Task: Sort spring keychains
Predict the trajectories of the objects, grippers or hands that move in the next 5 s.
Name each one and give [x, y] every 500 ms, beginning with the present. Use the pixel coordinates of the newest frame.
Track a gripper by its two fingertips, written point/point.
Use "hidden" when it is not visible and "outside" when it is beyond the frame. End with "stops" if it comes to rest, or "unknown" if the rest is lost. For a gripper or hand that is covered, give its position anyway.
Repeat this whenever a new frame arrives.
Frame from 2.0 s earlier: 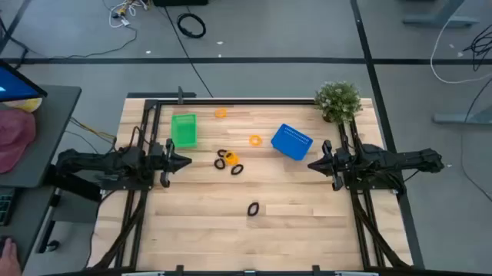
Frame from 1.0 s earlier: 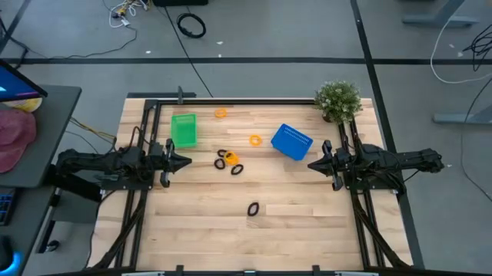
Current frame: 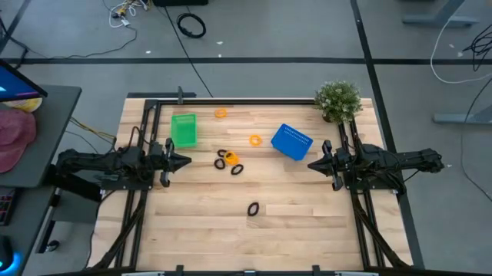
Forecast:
robot's left gripper: [191, 159]/[191, 160] [159, 133]/[159, 134] [156, 130]/[156, 131] [185, 116]/[185, 117] [204, 100]/[204, 101] [197, 83]/[197, 83] [199, 97]/[199, 97] [206, 113]/[206, 113] [217, 117]/[217, 117] [218, 126]/[218, 126] [222, 136]/[222, 136]
robot's right gripper: [308, 167]/[307, 166] [308, 167]/[307, 166] [308, 167]/[307, 166] [345, 140]/[345, 139] [388, 111]/[388, 110] [343, 91]/[343, 89] [304, 93]/[305, 92] [275, 111]/[275, 110] [258, 115]/[258, 114] [262, 123]/[262, 123] [273, 136]/[273, 136]

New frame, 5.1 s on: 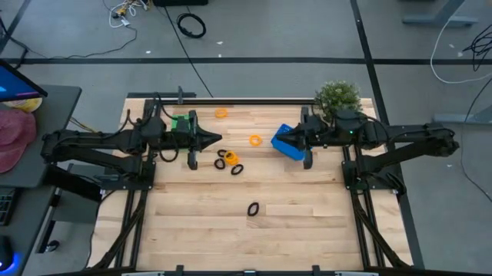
robot's left gripper: [222, 138]/[222, 138] [226, 128]/[226, 130] [244, 127]/[245, 130] [224, 104]/[226, 104] [218, 87]/[218, 87] [215, 96]/[215, 96] [213, 103]/[218, 105] [212, 109]/[220, 112] [216, 111]/[223, 113] [213, 113]/[220, 116] [217, 115]/[219, 115]

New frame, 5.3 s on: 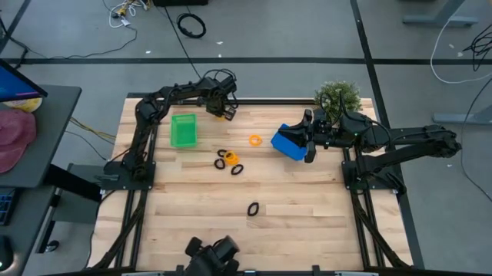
orange spring keychain: [221, 115] hidden hidden hidden [231, 134] [232, 144] [242, 124] [253, 125] stops
robot's left gripper: [217, 113]/[218, 114] [212, 85]/[213, 85] [201, 68]/[202, 69] [234, 101]/[234, 103] [239, 127]/[239, 129] [237, 135]/[237, 137] [247, 118]/[247, 120] [257, 119]/[257, 120] stops
robot's right gripper: [278, 131]/[278, 130] [279, 128]/[279, 127] [280, 126]/[280, 125] [283, 126]/[282, 125] [284, 129]/[284, 128] [283, 129]/[283, 128] [279, 138]/[278, 133] [263, 143]/[263, 136] [254, 140]/[255, 130] [246, 141]/[247, 130] [247, 136]/[248, 129]

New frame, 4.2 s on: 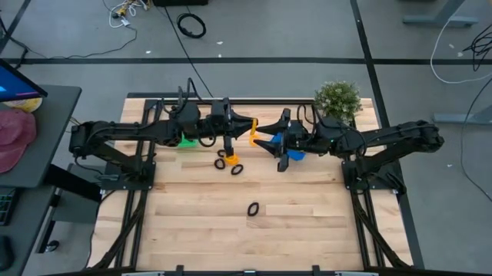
orange spring keychain: [254, 126] [253, 127] [253, 127] [254, 127] [268, 131] [286, 136] [305, 130] [316, 107] [305, 92] [291, 103] hidden
robot's left gripper: [258, 121]/[258, 122] [258, 121]/[258, 123] [258, 122]/[258, 124] [258, 122]/[258, 125] [247, 121]/[248, 131] [225, 109]/[228, 120] [224, 108]/[228, 120] stops
robot's right gripper: [253, 140]/[254, 129] [246, 140]/[247, 131] [247, 137]/[248, 128] [248, 132]/[248, 130] [257, 129]/[258, 127] [278, 139]/[278, 137] [302, 138]/[302, 136] [312, 101]/[314, 99] [298, 88]/[300, 87] [285, 110]/[287, 109] [281, 133]/[282, 132]

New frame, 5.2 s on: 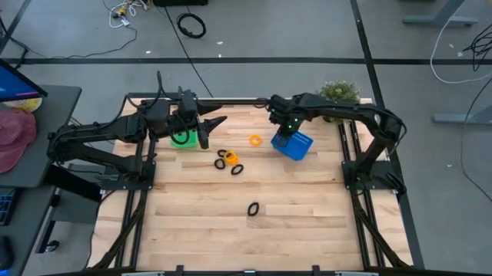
robot's left gripper: [222, 106]/[227, 116] [222, 106]/[227, 117] [222, 106]/[227, 117] [222, 106]/[227, 117] [222, 106]/[227, 117] [222, 106]/[227, 117] [222, 107]/[227, 118] [214, 115]/[218, 126] [210, 119]/[213, 130] stops
robot's right gripper: [282, 137]/[283, 136] [282, 141]/[284, 140] [281, 141]/[282, 139] [283, 144]/[286, 140] [286, 147]/[290, 141] [279, 140]/[279, 133] [258, 140]/[259, 132] [252, 140]/[253, 134] [255, 139]/[258, 134] [256, 147]/[257, 141] [256, 150]/[257, 144]

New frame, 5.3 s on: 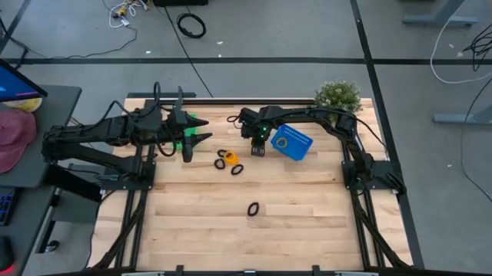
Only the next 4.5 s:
orange spring keychain: hidden hidden hidden hidden [284, 136] [298, 115] [308, 103] [310, 104] [301, 113] [298, 125]
robot's left gripper: [209, 123]/[212, 134] [209, 123]/[212, 134] [209, 123]/[212, 134] [209, 121]/[212, 132] [207, 118]/[212, 127] [205, 113]/[210, 121] stops
robot's right gripper: [255, 147]/[255, 144] [259, 146]/[259, 145] [248, 130]/[248, 129] [252, 135]/[251, 135] [288, 145]/[287, 144] [298, 125]/[298, 124] [306, 103]/[307, 103] [311, 103]/[311, 103] [298, 115]/[298, 114] [298, 135]/[299, 134]

